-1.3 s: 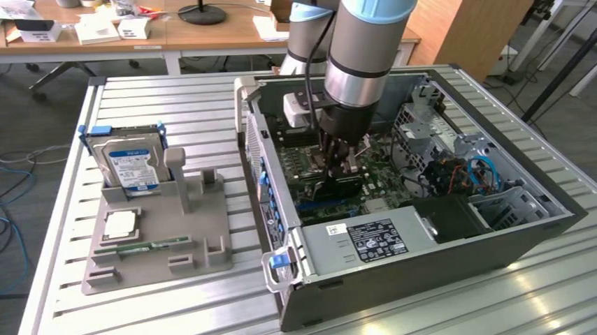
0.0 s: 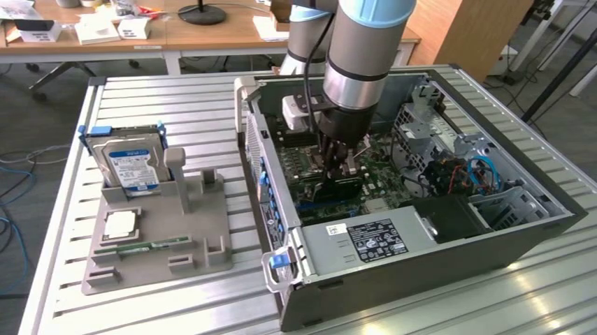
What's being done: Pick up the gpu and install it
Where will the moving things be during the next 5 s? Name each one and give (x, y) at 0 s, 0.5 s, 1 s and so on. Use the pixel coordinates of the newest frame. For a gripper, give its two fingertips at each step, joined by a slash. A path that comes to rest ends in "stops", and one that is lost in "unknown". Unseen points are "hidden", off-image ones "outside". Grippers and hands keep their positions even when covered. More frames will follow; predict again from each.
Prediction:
gripper: (327, 183)/(327, 183) (327, 183)/(327, 183) (326, 183)/(326, 184) (326, 183)/(326, 184) (326, 183)/(326, 184) (327, 182)/(327, 182) (328, 178)/(328, 178) (329, 174)/(329, 174) (331, 166)/(331, 166) stops

